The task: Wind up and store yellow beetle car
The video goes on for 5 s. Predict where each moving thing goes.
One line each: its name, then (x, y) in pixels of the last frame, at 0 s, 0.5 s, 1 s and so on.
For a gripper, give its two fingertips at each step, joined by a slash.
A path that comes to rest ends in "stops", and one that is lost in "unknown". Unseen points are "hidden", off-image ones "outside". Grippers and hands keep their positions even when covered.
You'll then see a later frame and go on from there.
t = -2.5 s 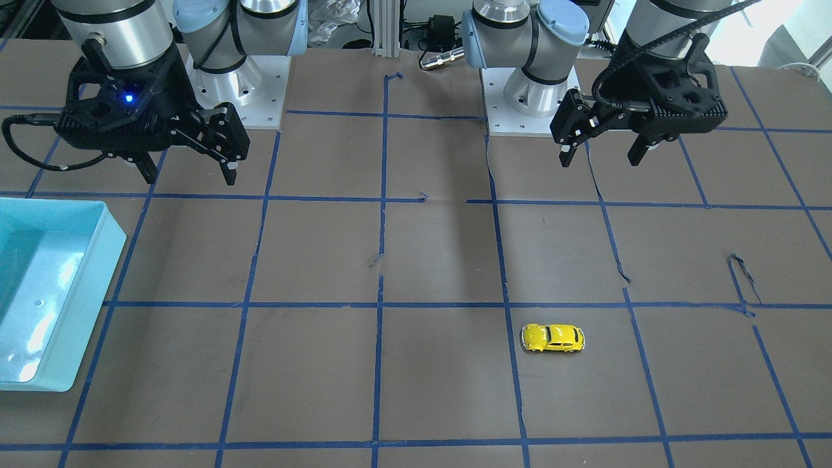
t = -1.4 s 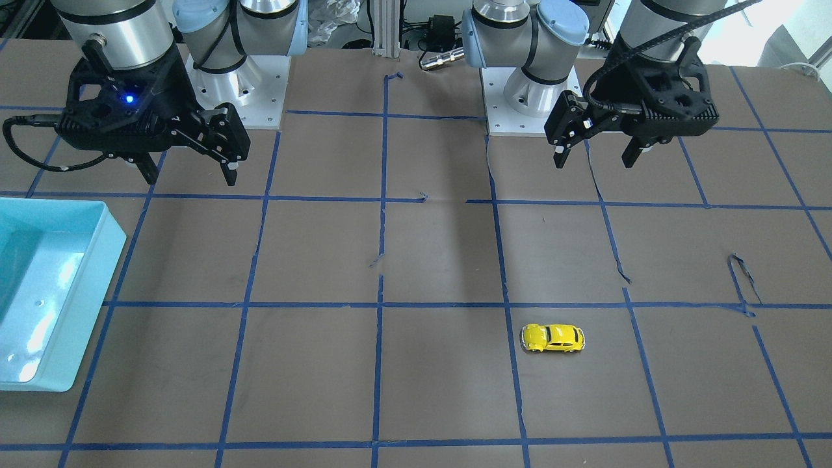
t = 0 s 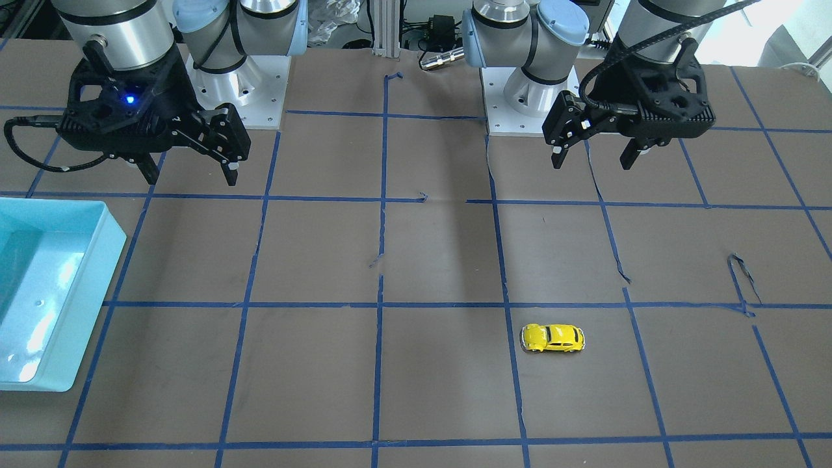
robot's left gripper: (619, 166)/(557, 165) (621, 169)/(558, 167) (625, 204)/(562, 184) (606, 270)/(560, 232) (584, 333)/(561, 285) (563, 350)/(552, 304) (557, 355)/(549, 310) (563, 356)/(554, 313) (560, 352)/(551, 312) stops

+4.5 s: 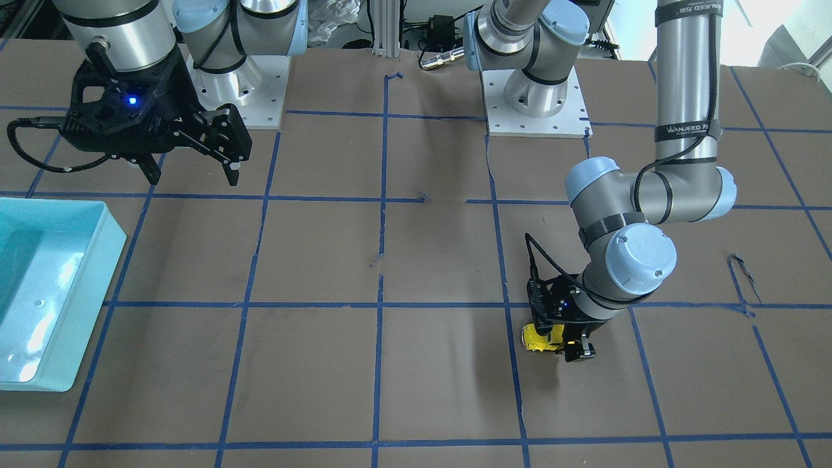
yellow beetle toy car: (553, 338) (554, 338) (555, 337) (567, 336) (595, 334) (613, 331) (525, 331) (427, 331) (310, 331) (192, 332) (129, 333)
robot's left gripper: (559, 350)/(550, 315) (558, 348)/(551, 317) (560, 345)/(555, 324) (578, 345)/(573, 324) (606, 343)/(601, 322) (626, 341)/(621, 320) (635, 350)/(623, 309) (622, 350)/(607, 310) (579, 329)/(555, 289) (570, 287)/(530, 253) (589, 247)/(531, 227)

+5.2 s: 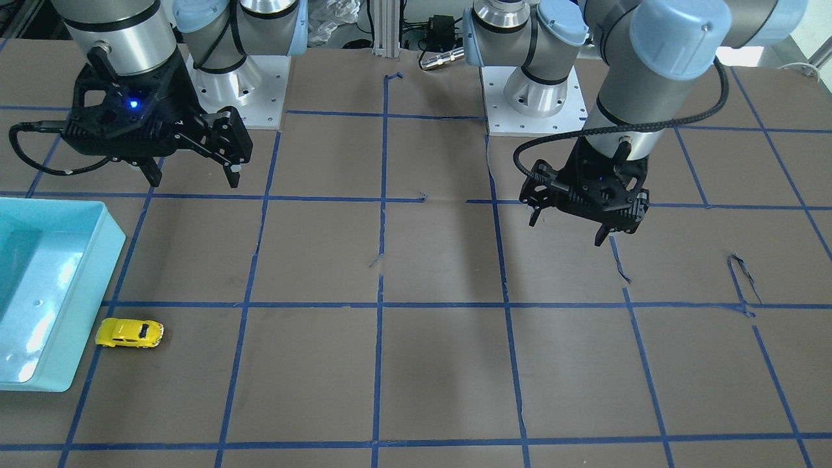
yellow beetle toy car: (129, 333) (129, 333) (129, 333) (129, 333) (129, 333) (129, 333) (130, 334) (131, 334) (127, 336) (122, 339) (99, 336)
robot's left gripper: (602, 227)/(541, 212) (617, 186)/(553, 182) (622, 179)/(557, 176) stops
robot's right gripper: (232, 183)/(161, 182) (199, 218)/(132, 213) (190, 258)/(130, 254) (181, 278)/(125, 293) (166, 283)/(117, 315) (153, 294)/(119, 337) (143, 303)/(116, 346) (148, 310)/(127, 348) (145, 319)/(134, 342) (131, 329)/(117, 353) (118, 338)/(101, 364)

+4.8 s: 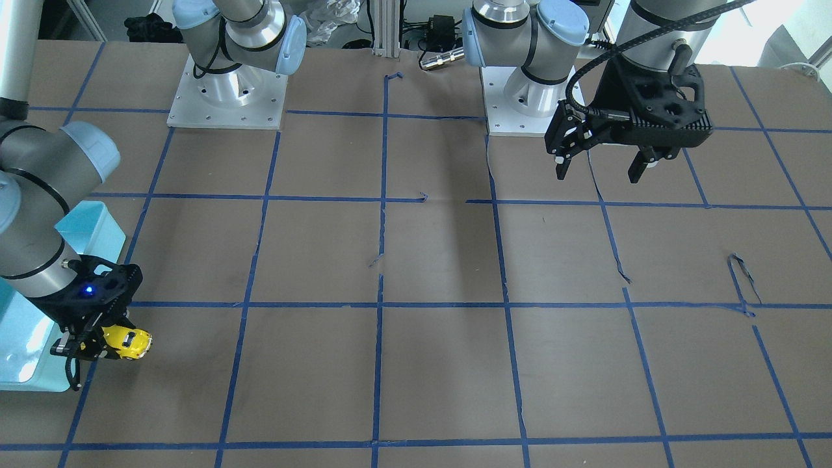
yellow beetle toy car: (120, 341) (74, 330) (29, 320) (5, 309) (16, 298) (26, 287) (32, 283) stops
robot's right gripper: (127, 337)/(112, 362) (94, 334)/(76, 361) (22, 317)/(2, 343) outside (26, 275)/(15, 298) (39, 275)/(29, 298) (42, 277)/(32, 299) (34, 261)/(13, 303) (10, 227)/outside (16, 187)/outside (116, 189)/(42, 223)

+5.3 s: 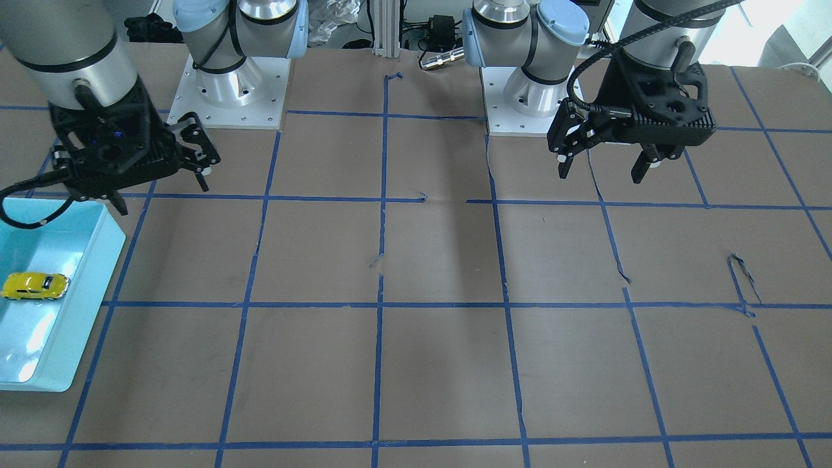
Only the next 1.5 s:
robot's right gripper: (198, 187)/(124, 209) (238, 175)/(165, 176) (243, 165)/(173, 163) (243, 167)/(173, 164)

